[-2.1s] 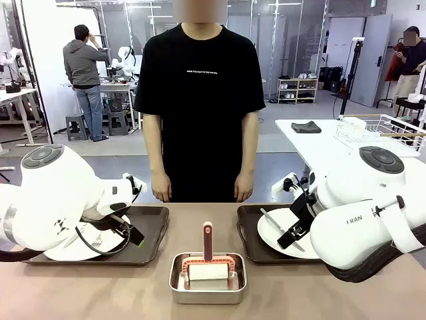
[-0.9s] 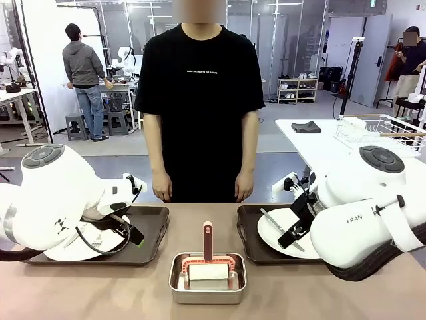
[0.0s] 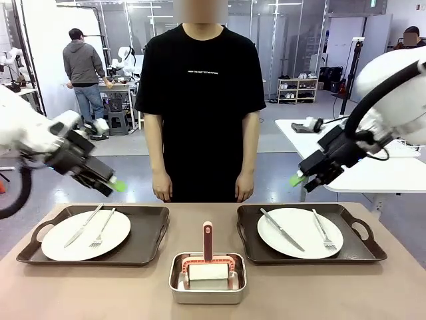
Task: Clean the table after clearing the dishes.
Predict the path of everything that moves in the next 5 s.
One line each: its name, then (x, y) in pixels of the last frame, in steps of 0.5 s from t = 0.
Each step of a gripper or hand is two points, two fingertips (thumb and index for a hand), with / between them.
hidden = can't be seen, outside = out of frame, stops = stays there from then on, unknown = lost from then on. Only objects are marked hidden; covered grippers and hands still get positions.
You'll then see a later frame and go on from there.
hand on the left: (171, 196)/(168, 201) (171, 196)/(168, 201) (172, 197)/(168, 201) (171, 197)/(168, 202) (172, 197)/(168, 202) (172, 197)/(168, 202) (170, 198)/(166, 203) (172, 200)/(168, 205) (160, 198)/(154, 203) (75, 197)/(68, 202) (69, 210)/(58, 213)
hand on the right: (236, 196)/(240, 201) (236, 196)/(240, 201) (237, 196)/(240, 201) (236, 197)/(240, 202) (237, 196)/(240, 202) (235, 195)/(238, 201) (233, 191)/(236, 196) (231, 185)/(233, 191) (221, 191)/(224, 197) (171, 207)/(179, 215) (167, 215)/(173, 218)
robot's left gripper: (123, 191)/(111, 194) (47, 169)/(43, 185) outside outside outside stops
robot's right gripper: (306, 190)/(292, 183) (363, 188)/(354, 166) (420, 196)/(417, 167) outside stops

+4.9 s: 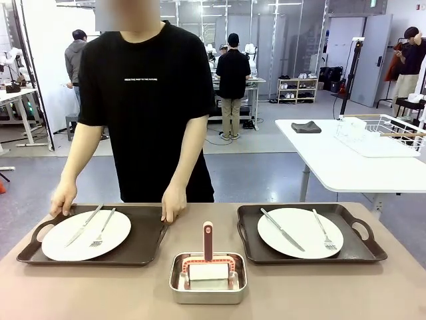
dark brown tray: (97, 235) (120, 219) (222, 174) (270, 153) (299, 145) (312, 146) (319, 144) stops
white plate: (87, 235) (109, 220) (215, 173) (268, 154) (300, 147) (314, 147) (320, 145) (322, 145) stops
silver knife: (84, 226) (103, 210) (204, 173) (263, 156) (300, 149) (314, 149) (319, 147) (321, 147) stops
silver fork: (102, 229) (124, 212) (220, 169) (268, 151) (297, 144) (311, 145) (319, 143) (321, 143) stops
hand on the left: (66, 213)/(55, 216) (81, 198)/(71, 202) (174, 172)/(168, 176) (246, 159)/(241, 164) (296, 155)/(291, 160) (312, 154)/(306, 159) (314, 151)/(309, 157) (313, 151)/(308, 156) (311, 150)/(306, 155) (288, 160)/(284, 164) (281, 163)/(277, 167)
hand on the right: (164, 219)/(170, 222) (180, 199)/(187, 203) (243, 155)/(250, 154) (262, 138)/(268, 136) (270, 131)/(274, 130) outside outside outside (290, 128)/(294, 129) (287, 127)/(291, 127) (294, 127)/(300, 126)
robot's left gripper: outside outside outside outside outside outside outside (29, 161)/(24, 173) (97, 188)/(96, 179) (121, 221)/(123, 202) (116, 211)/(118, 194)

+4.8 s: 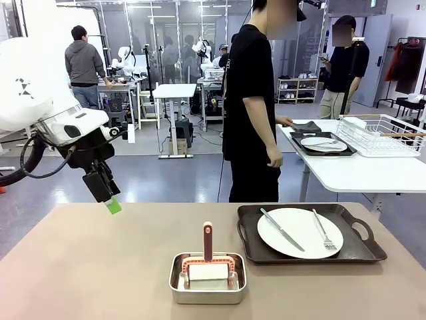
silver knife: (323, 147) (323, 147) (323, 147) (323, 147) (323, 147) (319, 132) (315, 117) (314, 113) (315, 115) (313, 112) (310, 106)
dark gray cloth: (306, 127) (308, 127) (313, 109) (314, 117) (317, 123) (316, 118) (315, 112) (322, 112) (335, 116) (327, 115) (311, 111)
pink lint roller: (208, 260) (208, 260) (208, 260) (208, 260) (208, 260) (208, 260) (208, 260) (208, 260) (208, 260) (208, 255) (210, 239)
hand on the left: (281, 163)/(277, 167) (282, 163)/(278, 167) (303, 134)/(299, 140) (314, 120)/(310, 125) (317, 127)/(314, 133) (317, 120)/(316, 127) (317, 112)/(318, 120) (325, 112)/(325, 120) (338, 116)/(336, 124) (331, 114)/(330, 121) (317, 109)/(318, 116)
hand on the right: (291, 125)/(296, 127) (299, 129)/(306, 126) (303, 106)/(308, 101) (298, 111)/(304, 109) (301, 121)/(306, 122) (300, 115)/(305, 116) (300, 109)/(303, 110) (299, 108)/(303, 110) (298, 110)/(303, 112) (298, 107)/(303, 109) (302, 101)/(307, 100)
robot's left gripper: (116, 212)/(117, 194) (130, 214)/(133, 196) (177, 215)/(182, 197) (198, 226)/(200, 208) (204, 234)/(205, 216) (209, 244)/(211, 224) (207, 256)/(209, 233) (210, 256)/(210, 239) (209, 250)/(209, 244) (209, 247)/(209, 244) (209, 229)/(209, 224)

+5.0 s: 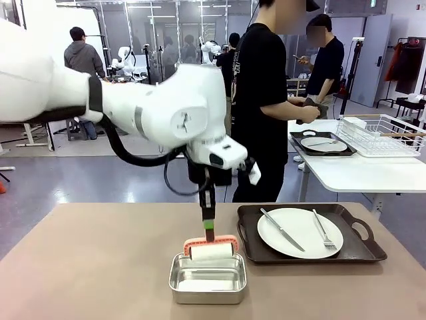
silver knife: (310, 106) (305, 107) (308, 106) (322, 102) (351, 107) (349, 117) stops
silver fork: (323, 143) (323, 143) (323, 143) (323, 143) (323, 143) (323, 143) (323, 143) (321, 142) (317, 130) (313, 119) (309, 114)
dark gray cloth: (311, 111) (302, 110) (300, 111) (312, 119) (313, 127) (319, 129) (322, 128) (322, 127) (321, 127) (319, 122) (314, 115)
pink lint roller: (210, 239) (202, 215) (170, 196) (159, 195) (161, 195) (155, 203) (153, 217) (151, 229) (149, 233) (143, 234) (135, 235)
hand on the left: (317, 109)/(318, 116) (308, 109)/(307, 117) (306, 110)/(306, 118) (315, 119)/(315, 125) (319, 126)/(317, 135) (326, 128)/(322, 137) (329, 127)/(325, 135) (328, 126)/(324, 134) (325, 125)/(320, 134) (321, 121)/(319, 130) (315, 115)/(318, 123)
hand on the right: (302, 101)/(307, 100) (294, 101)/(299, 101) (303, 102)/(311, 103) (321, 97)/(328, 93) (345, 98)/(347, 93) (343, 111)/(347, 107) (318, 130)/(322, 132) (306, 137)/(311, 141) (306, 125)/(312, 126) (303, 115)/(309, 113) (297, 109)/(302, 109)
robot's left gripper: (209, 229)/(209, 224) (200, 199)/(198, 195) (167, 180)/(162, 179) (156, 181)/(150, 182) (159, 181)/(152, 182) (150, 189)/(144, 191) (145, 206)/(140, 209) (143, 217)/(138, 220) (141, 220)/(136, 224) (137, 223)/(133, 226) (130, 224)/(126, 227)

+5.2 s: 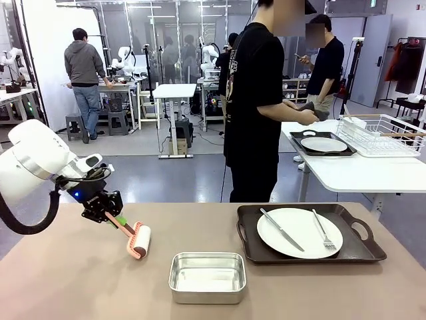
silver fork: (307, 112) (308, 114) (311, 109) (308, 106) (304, 106) (313, 105) (329, 104) (345, 109) (348, 118) stops
dark gray cloth: (312, 113) (323, 121) (320, 112) (310, 108) (303, 109) (304, 112) (310, 116) (317, 121) (318, 121) (323, 121) (326, 121)
pink lint roller: (132, 235) (105, 236) (69, 237) (24, 239) (14, 237) (9, 231) (8, 221) (7, 213) stops
hand on the left: (313, 112)/(318, 120) (324, 118)/(331, 125) (326, 109)/(325, 120) (316, 107)/(314, 113) (310, 107)/(309, 115) (311, 110)/(310, 118) (317, 114)/(315, 122) (323, 118)/(320, 127) (324, 118)/(320, 127) (328, 119)/(323, 126) (329, 116)/(326, 127)
hand on the right: (294, 107)/(299, 107) (294, 107)/(298, 107) (300, 106)/(304, 105) (296, 102)/(300, 102) (292, 102)/(297, 102) (301, 100)/(305, 99) (318, 98)/(322, 94) (337, 100)/(340, 95) (337, 114)/(341, 111) (311, 132)/(316, 132) (307, 135)/(311, 137)
robot's left gripper: (125, 224)/(120, 227) (99, 224)/(94, 226) (63, 224)/(57, 225) (24, 228)/(17, 226) (13, 229)/(6, 228) (5, 208)/outside (8, 198)/outside stops

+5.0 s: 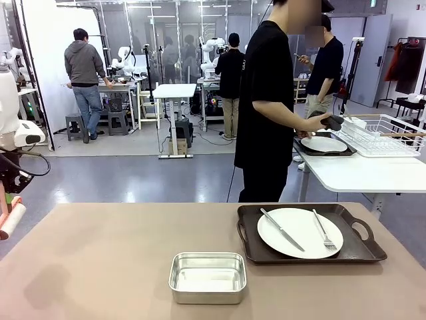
white plate: (324, 144) (322, 138) (317, 129) (314, 122) (316, 119) (313, 119) (310, 119) (309, 118) (309, 117) (336, 89) (375, 84)
dark gray cloth: (326, 121) (328, 121) (314, 122) (320, 124) (310, 119) (319, 122) (325, 124) (323, 124) (321, 123) (305, 122) (301, 129)
pink lint roller: (7, 213) (7, 213) (26, 199) (85, 179) (142, 179) (177, 205) (191, 221) (193, 227) (196, 233) (203, 247) (207, 253)
hand on the left: (329, 116)/(326, 127) (333, 117)/(329, 126) (314, 122)/(318, 127) (322, 122)/(326, 128) (311, 117)/(316, 123) (322, 120)/(327, 125) (330, 122)/(333, 127) (329, 121)/(331, 127) (328, 121)/(329, 127) (309, 115)/(307, 123) (304, 120)/(300, 129)
hand on the right: (307, 135)/(311, 137) (304, 127)/(303, 132) (297, 119)/(296, 125) (295, 114)/(294, 120) (297, 110)/(296, 117) (294, 111)/(293, 117) (292, 111)/(291, 117) (292, 110)/(290, 116) (292, 109)/(290, 115) (320, 90)/(321, 86) (356, 77)/(360, 68)
robot's left gripper: (8, 200)/outside (8, 200)/outside (19, 189)/(12, 187) (81, 165)/(77, 161) (141, 170)/(140, 165) (178, 198)/(178, 193) (184, 202)/(184, 196) (185, 206)/(186, 200) (192, 219)/(193, 213) (199, 233)/(200, 228) (206, 239)/(207, 233)

